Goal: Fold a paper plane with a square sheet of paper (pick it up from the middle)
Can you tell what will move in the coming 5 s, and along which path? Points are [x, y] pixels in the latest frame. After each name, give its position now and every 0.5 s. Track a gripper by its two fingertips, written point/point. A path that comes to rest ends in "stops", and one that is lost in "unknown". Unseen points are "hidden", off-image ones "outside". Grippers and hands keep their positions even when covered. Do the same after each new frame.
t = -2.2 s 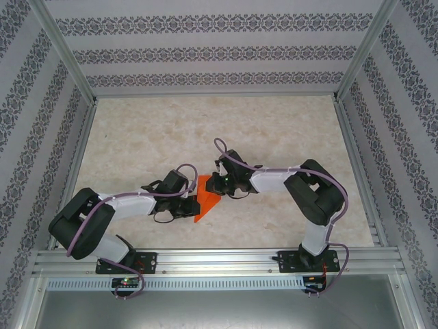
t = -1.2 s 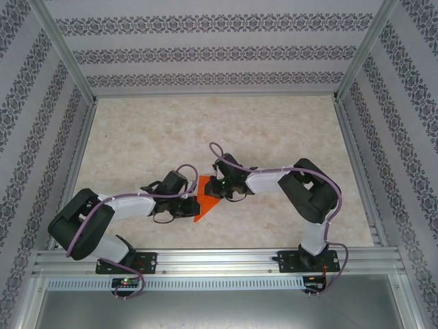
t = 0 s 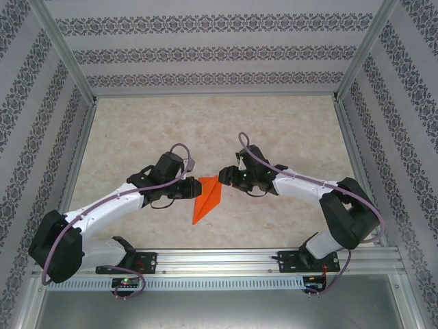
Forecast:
orange folded paper: [207, 195] [207, 195] [207, 195] [207, 195] [203, 193] [205, 193] [205, 193] [204, 194] [201, 194] [198, 194] [196, 194]
robot's left gripper: [198, 191]/[201, 191] [190, 199]/[196, 199] [191, 202]/[196, 202] [192, 203]/[195, 203] [192, 203]/[195, 203] [192, 203]/[195, 203] [192, 203]/[195, 203] [192, 205]/[196, 205] [187, 207]/[189, 206] stops
robot's right gripper: [219, 179]/[229, 183] [214, 194]/[223, 199] [212, 196]/[220, 201] [211, 196]/[219, 201] [205, 190]/[213, 195] [201, 191]/[209, 196] [202, 194]/[208, 198] [201, 194]/[205, 197] [199, 197]/[204, 199] [194, 198]/[199, 200] [193, 199]/[196, 200]

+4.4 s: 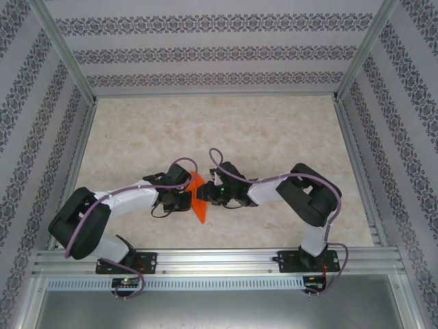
orange folded paper: [198, 194] [197, 194] [196, 194] [195, 194] [194, 194] [193, 194] [192, 195] [219, 168] [220, 187] [216, 193] [214, 196]
robot's left gripper: [186, 208]/[187, 208] [186, 208]/[187, 208] [180, 209]/[181, 209] [187, 191]/[188, 190] [187, 195]/[187, 194] [185, 199]/[185, 199] [185, 197]/[185, 197] [178, 186]/[182, 184] [154, 184]/[159, 181] [146, 187]/[152, 183] [160, 192]/[167, 188]
robot's right gripper: [195, 197]/[200, 200] [192, 199]/[195, 200] [192, 197]/[197, 199] [193, 198]/[198, 201] [192, 198]/[198, 201] [189, 200]/[194, 202] [192, 202]/[192, 202] [216, 176]/[218, 176] [232, 189]/[235, 188] [206, 207]/[219, 199] [213, 194]/[216, 194]

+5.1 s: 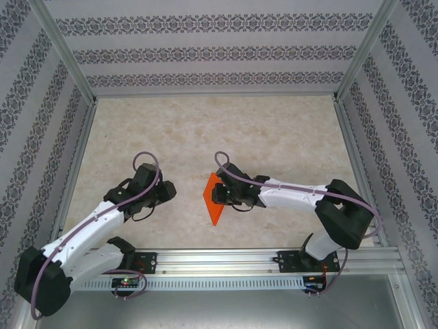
orange folded paper: [214, 196] [216, 196] [220, 196] [221, 195] [221, 195] [223, 195] [218, 193] [214, 192] [211, 191] stops
robot's left gripper: [165, 194]/[172, 191] [178, 195]/[186, 192] [192, 197]/[202, 194] [200, 198]/[210, 195] [209, 197]/[217, 194] [215, 194]/[219, 193] [209, 195]/[209, 195] [204, 191]/[204, 191] [203, 192]/[205, 191] [201, 192]/[207, 188] [207, 188]/[211, 186]
robot's right gripper: [213, 198]/[215, 198] [217, 203]/[219, 204] [221, 205]/[223, 206] [221, 205]/[223, 206] [220, 205]/[222, 206] [220, 204]/[223, 206] [222, 201]/[226, 203] [219, 198]/[222, 198] [217, 202]/[219, 202] stops

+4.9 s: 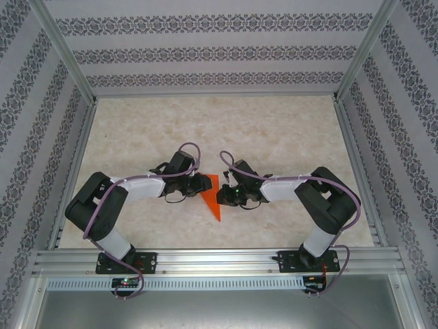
robot's left gripper: [206, 190]/[211, 187] [208, 189]/[208, 189] [207, 188]/[207, 188] [207, 188]/[207, 188] [207, 188]/[207, 188] [198, 182]/[205, 179] [184, 181]/[193, 178] [193, 187]/[202, 183] [200, 189]/[210, 185] [203, 189]/[212, 185] [204, 187]/[213, 183]
robot's right gripper: [217, 202]/[219, 202] [221, 196]/[226, 197] [212, 211]/[221, 204] [204, 210]/[210, 204] [208, 208]/[210, 205] [211, 206]/[211, 206] [205, 204]/[205, 204] [203, 202]/[203, 202] [206, 201]/[206, 201] [205, 201]/[208, 202] [206, 202]/[213, 201]

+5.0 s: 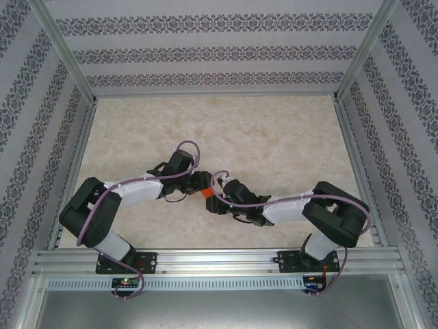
robot's left gripper: [204, 187]/[213, 183] [204, 187]/[213, 183] [204, 187]/[213, 183] [202, 188]/[212, 184] [202, 188]/[210, 184] [195, 185]/[208, 179] [196, 183]/[205, 177] [199, 181]/[200, 181] stops

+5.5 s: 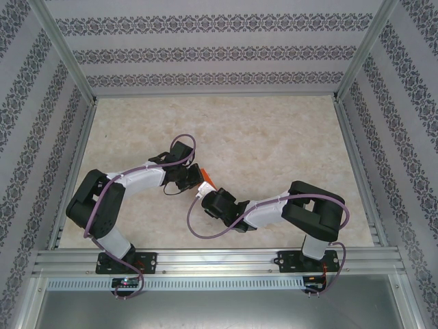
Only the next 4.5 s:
orange folded paper: [207, 186] [200, 190] stops
robot's left gripper: [200, 183]/[202, 182] [191, 181]/[202, 175] [177, 181]/[189, 175] [186, 186]/[196, 181] [196, 186]/[205, 181] [196, 189]/[206, 183] stops
robot's right gripper: [211, 196]/[212, 195] [208, 197]/[208, 197] [201, 202]/[201, 202] [198, 202]/[198, 202] [197, 200]/[197, 200] [197, 199]/[199, 200] [201, 201]/[201, 201] [201, 202]/[201, 202] [207, 202]/[209, 203] [202, 201]/[202, 201]

